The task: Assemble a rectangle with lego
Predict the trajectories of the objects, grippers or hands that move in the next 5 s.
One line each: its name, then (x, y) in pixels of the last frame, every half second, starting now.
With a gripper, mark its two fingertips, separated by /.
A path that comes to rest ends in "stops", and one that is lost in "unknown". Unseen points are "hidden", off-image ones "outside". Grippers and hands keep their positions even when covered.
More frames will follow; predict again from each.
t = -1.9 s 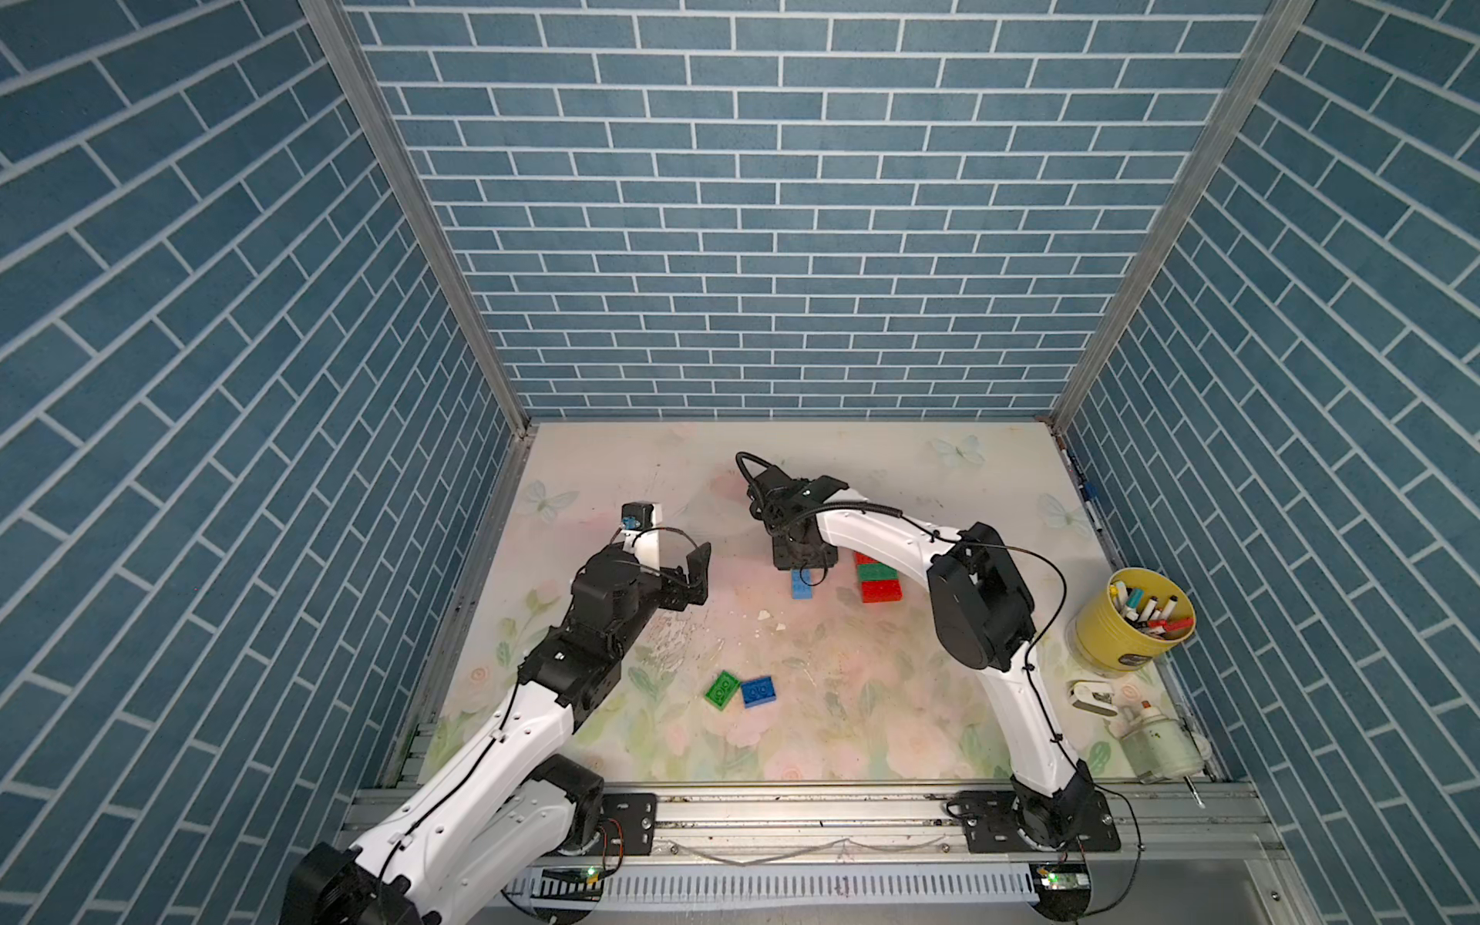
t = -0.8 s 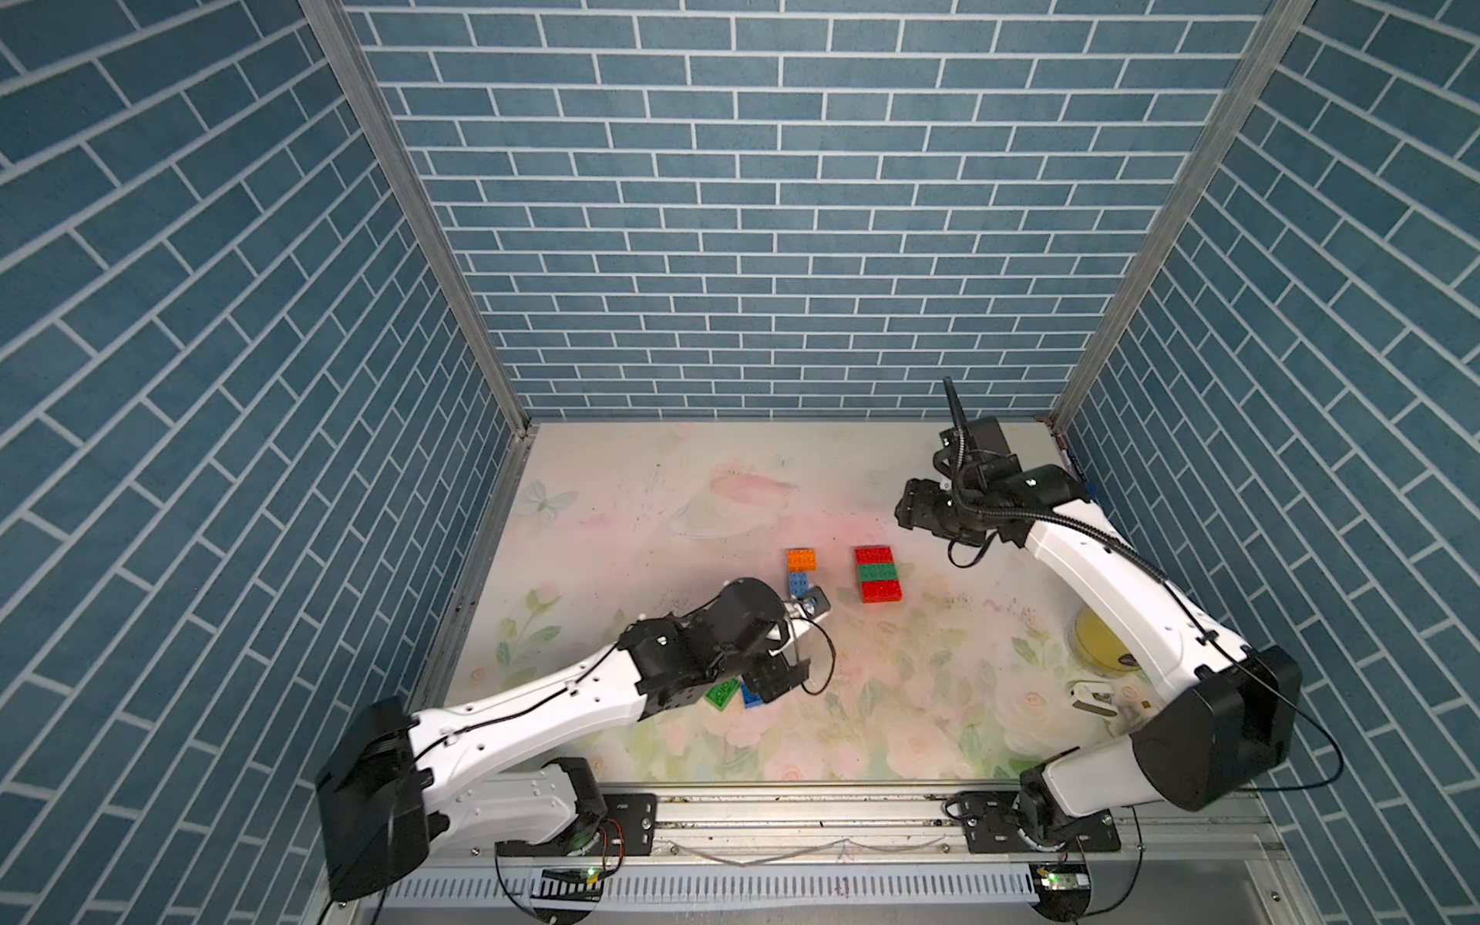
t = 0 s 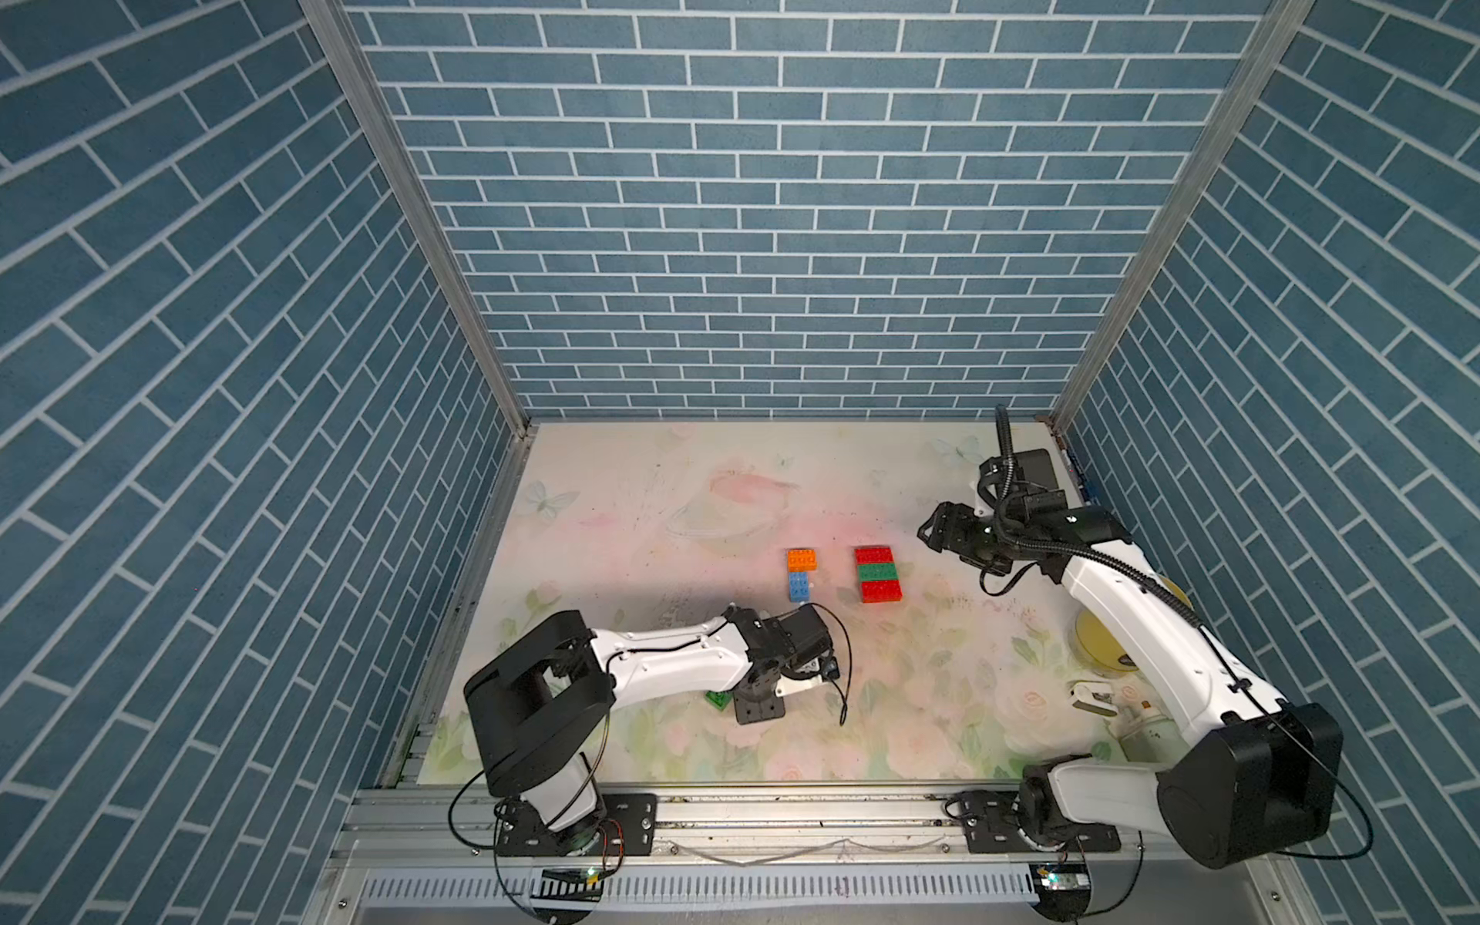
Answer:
dark blue lego brick: hidden hidden (784, 543) (801, 513) (809, 502) (811, 500) (813, 496) (831, 501) hidden hidden hidden
robot's left gripper: (755, 679)/(760, 710) (789, 649)/(795, 670) (775, 547)/(792, 563) (797, 503)/(815, 521) (807, 492)/(824, 513) (814, 491)/(829, 511) (811, 484)/(826, 504) (766, 457)/(821, 510) (629, 489)/(703, 499) (627, 513)/(698, 519) (625, 514)/(695, 520)
robot's right gripper: (921, 533)/(958, 549) (917, 528)/(952, 544) (879, 492)/(894, 513) (826, 461)/(829, 490) (803, 473)/(806, 500) (802, 478)/(804, 500) (803, 486)/(805, 503) (814, 480)/(822, 493) (812, 595)/(839, 591) (811, 651)/(837, 640) (803, 654)/(837, 642)

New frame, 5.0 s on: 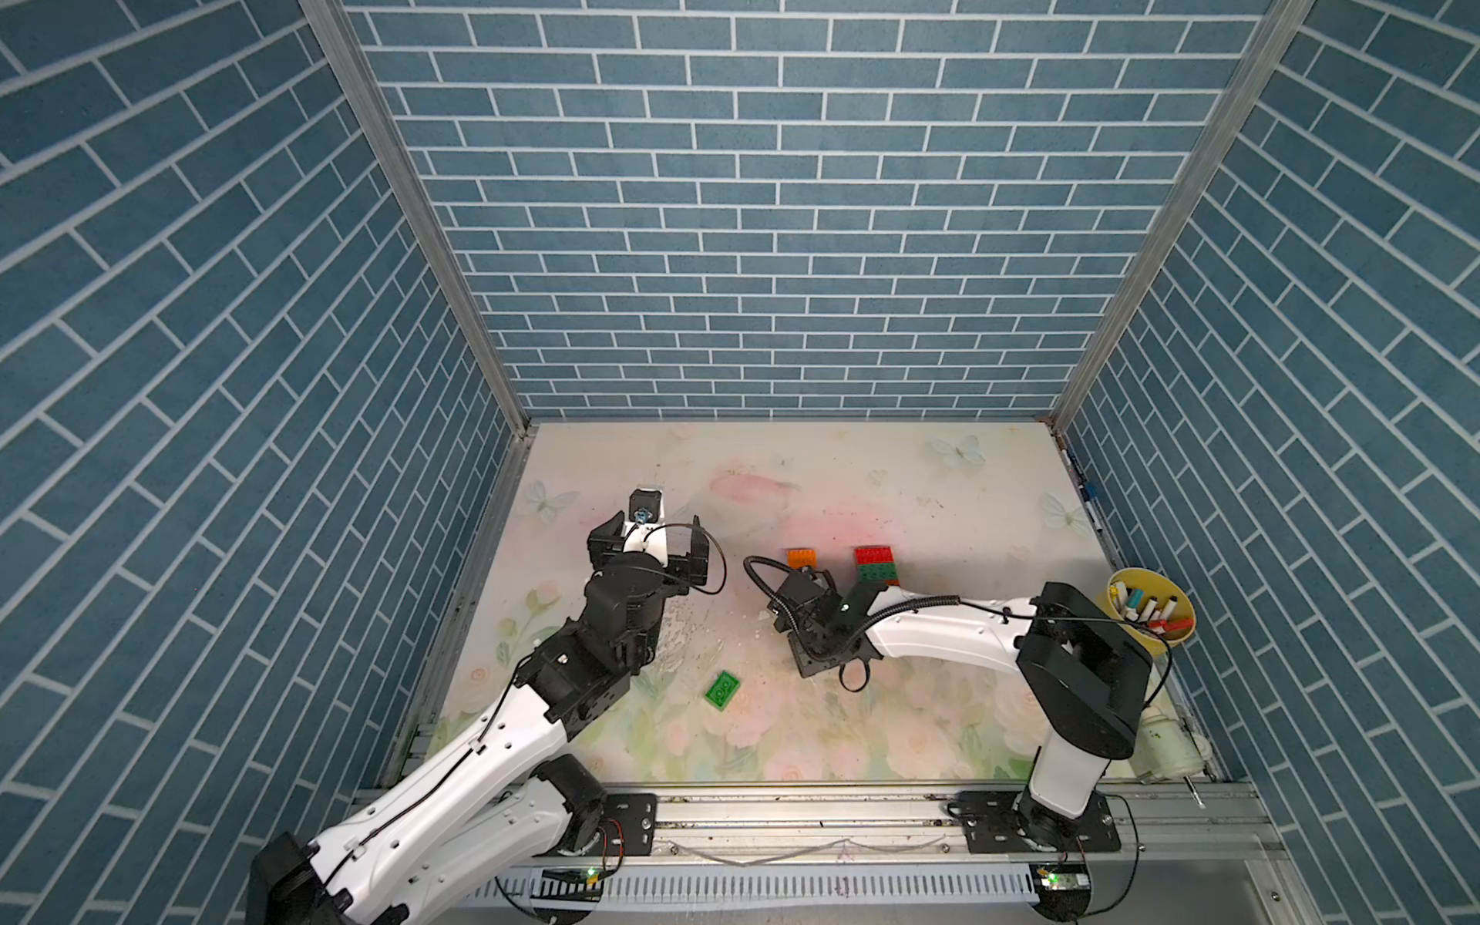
robot's right gripper: (803, 654)/(837, 642) (803, 655)/(833, 645) (810, 650)/(836, 642) (799, 567)/(826, 566) (790, 577)/(816, 576) (791, 573)/(816, 570) (790, 573)/(815, 570) (790, 573)/(815, 569) (793, 577)/(818, 573) stops

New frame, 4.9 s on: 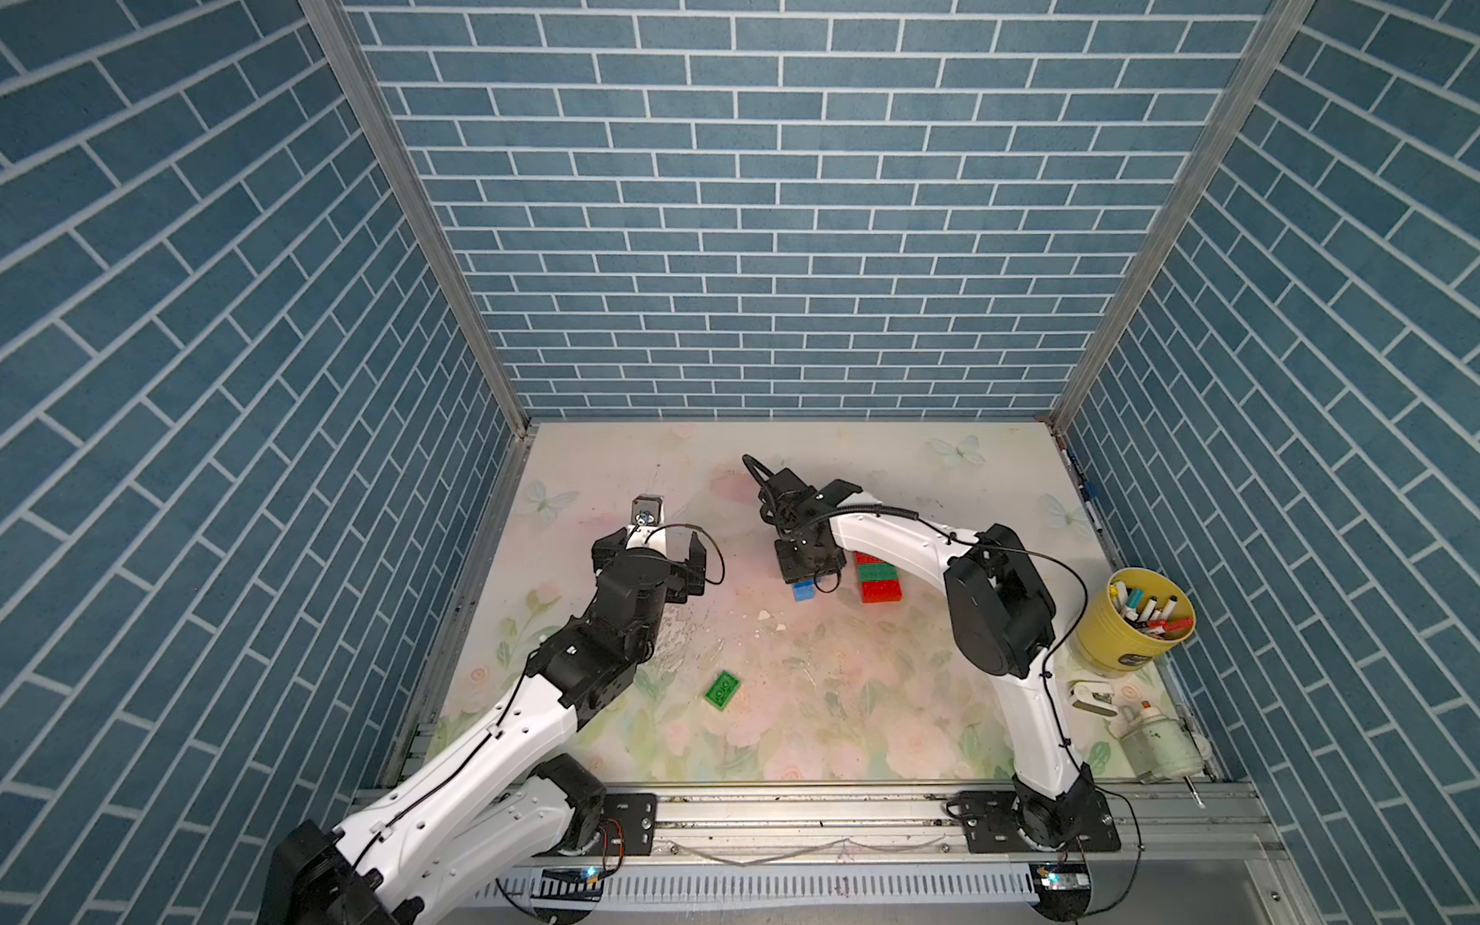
green lego brick: (721, 689) (721, 689) (721, 689) (721, 689) (721, 689) hidden hidden hidden hidden (827, 560) (823, 560)
robot's left gripper: (627, 531)/(694, 536) (619, 528)/(687, 532) (610, 527)/(680, 529) (608, 529)/(678, 529) (641, 529)/(706, 541) (721, 609)/(770, 637) (694, 681)/(747, 703) (721, 692)/(744, 703) (780, 630)/(799, 639) (823, 563)/(831, 577) (826, 564)/(827, 581)
robot's right gripper: (796, 582)/(820, 576) (794, 580)/(819, 574) (796, 578)/(822, 577) (778, 584)/(806, 583) (797, 553)/(838, 556) (897, 541)/(937, 555) (897, 540)/(934, 554) (900, 544)/(936, 558) (900, 534)/(931, 549) (887, 490)/(898, 491) (825, 516)/(828, 505)

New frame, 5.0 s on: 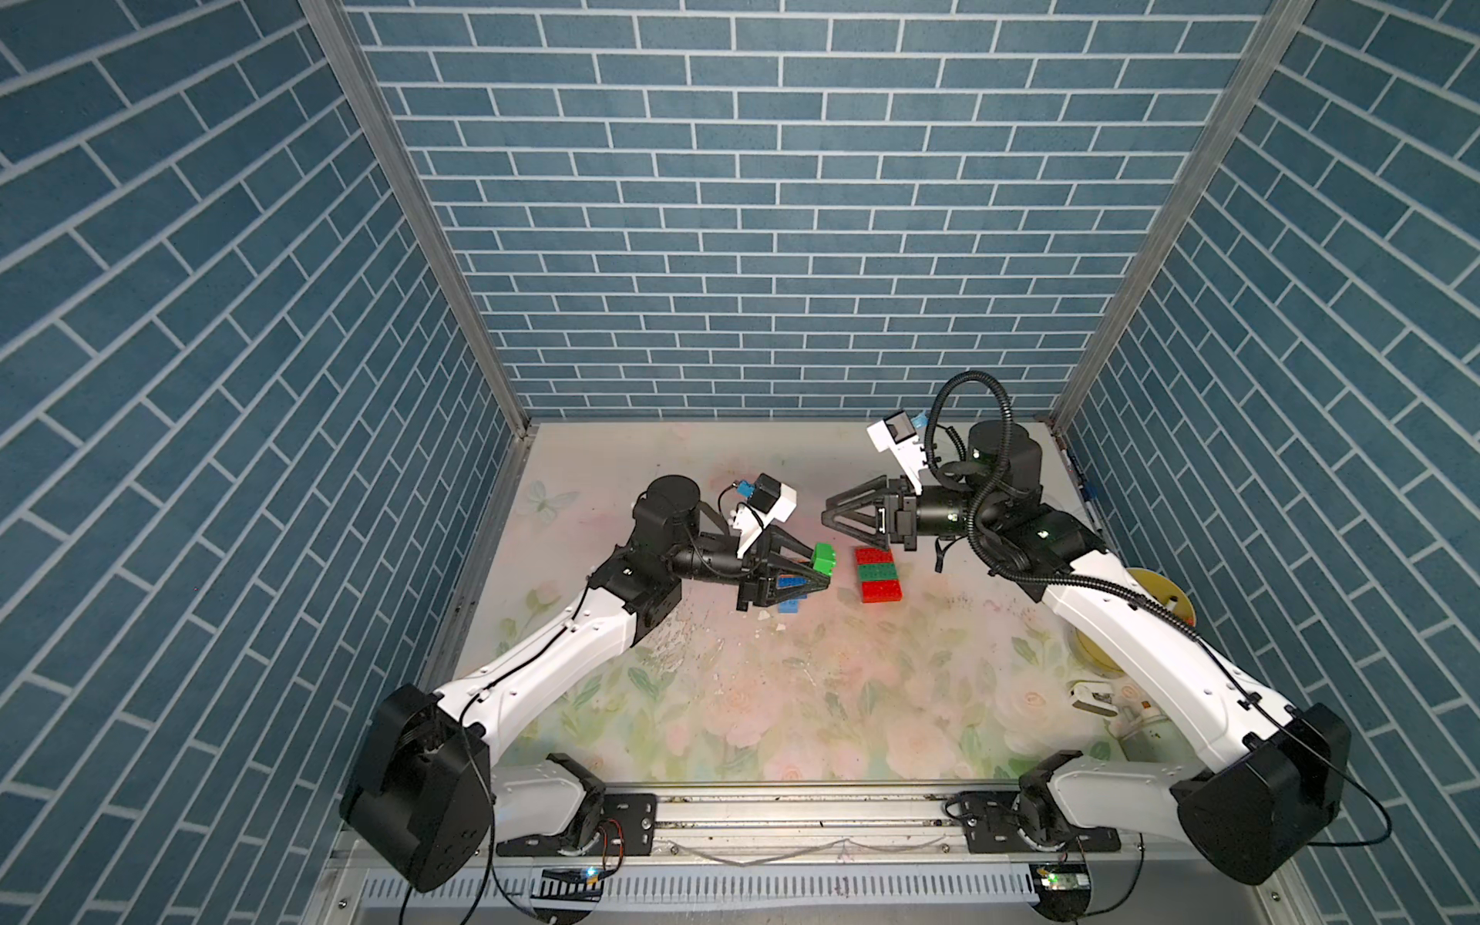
green lego brick: (823, 560) (826, 547) (828, 538) (828, 534) (829, 526) (830, 519) (891, 594) (898, 656) (866, 662) (849, 658) (849, 659)
robot's left gripper: (826, 564)/(827, 581) (832, 541)/(833, 558) (832, 541)/(834, 556) (832, 540)/(834, 555) (833, 534)/(835, 550) (831, 528)/(835, 545) (723, 462)/(778, 504) (657, 500)/(722, 517) (667, 515)/(730, 535) (664, 515)/(728, 534) (678, 524)/(738, 548)
robot's right gripper: (825, 516)/(828, 505) (824, 530)/(826, 516) (827, 535)/(830, 517) (826, 537)/(832, 517) (825, 535)/(831, 519) (825, 523)/(829, 514) (885, 557)/(900, 564) (912, 647)/(924, 664) (866, 639)/(876, 656) (848, 635)/(864, 661) (825, 605)/(864, 622)

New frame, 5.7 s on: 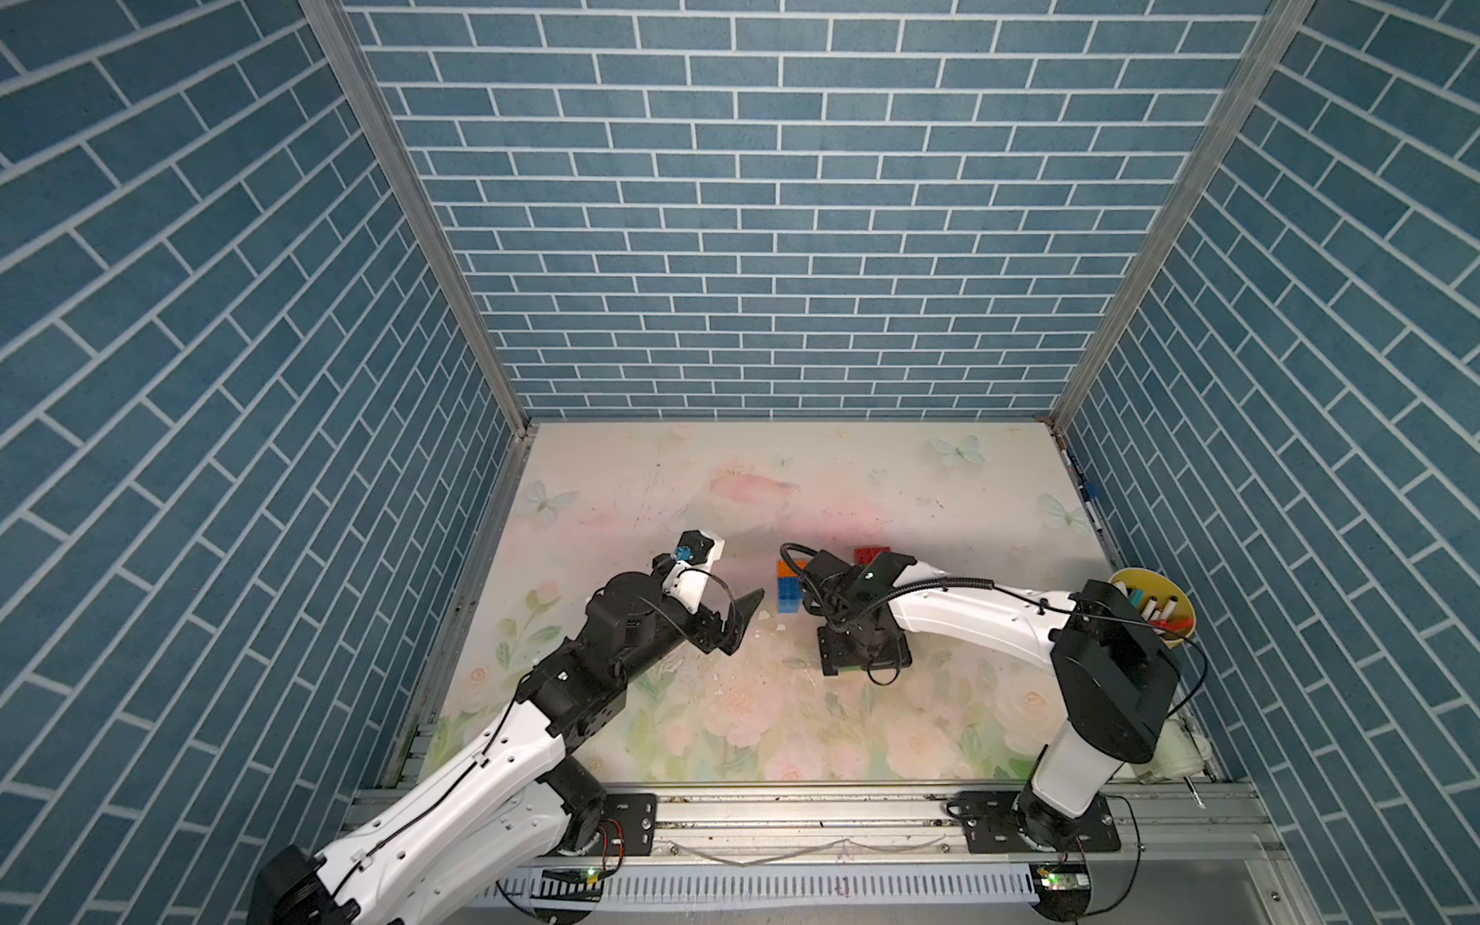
green lego brick: (849, 659) (849, 659) (849, 659) (834, 645) (815, 627) (795, 610) (795, 606) (795, 604) (793, 604) stops
robot's left gripper: (711, 558)/(762, 595) (709, 559)/(761, 595) (708, 560)/(760, 595) (707, 560)/(760, 595) (687, 551)/(745, 577) (654, 539)/(716, 554) stops
robot's right gripper: (834, 667)/(883, 662) (834, 658)/(864, 658) (835, 656)/(866, 655) (837, 656)/(866, 655) (815, 618)/(843, 618) (783, 610)/(810, 609) (782, 603)/(809, 603) (782, 604)/(809, 603) (779, 602)/(806, 601) stops

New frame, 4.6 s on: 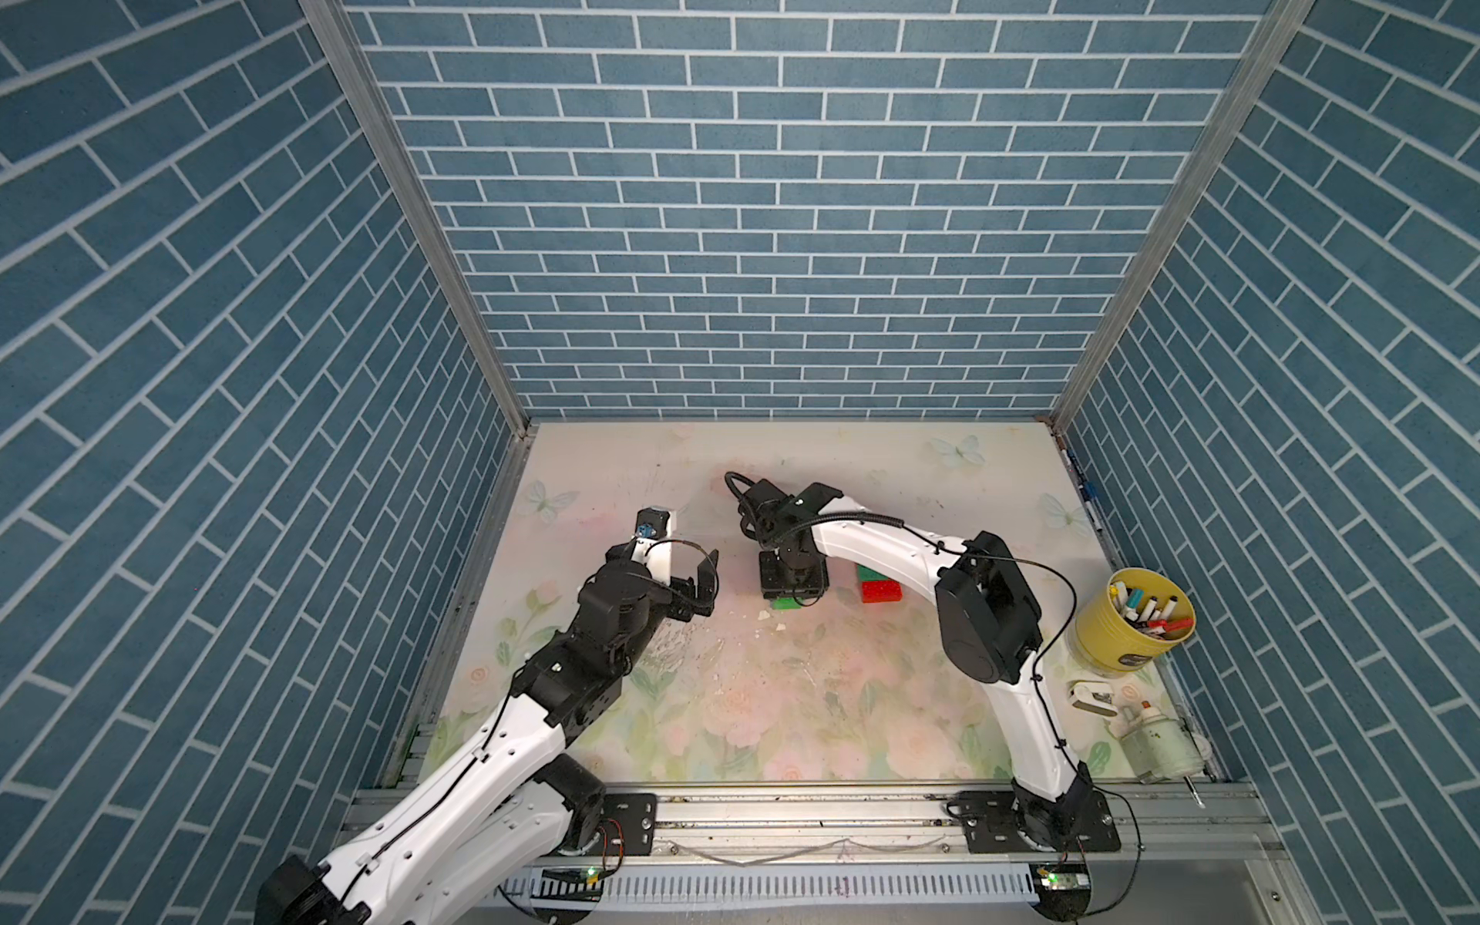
robot's left gripper: (654, 540)/(716, 555) (655, 541)/(717, 556) (655, 542)/(717, 557) (650, 541)/(713, 555) (634, 536)/(699, 545) (624, 537)/(691, 543) (619, 537)/(686, 540) (574, 508)/(639, 496) (568, 541)/(629, 533) (595, 533)/(652, 537) (583, 548)/(640, 549)
robot's right gripper: (771, 599)/(798, 597) (769, 598)/(796, 597) (770, 599)/(796, 597) (771, 599)/(797, 596) (776, 588)/(803, 588) (780, 608)/(808, 608) (770, 607)/(815, 606) (929, 470)/(979, 474) (995, 551)/(1038, 562) (989, 553)/(1030, 561) (986, 549)/(1028, 554)

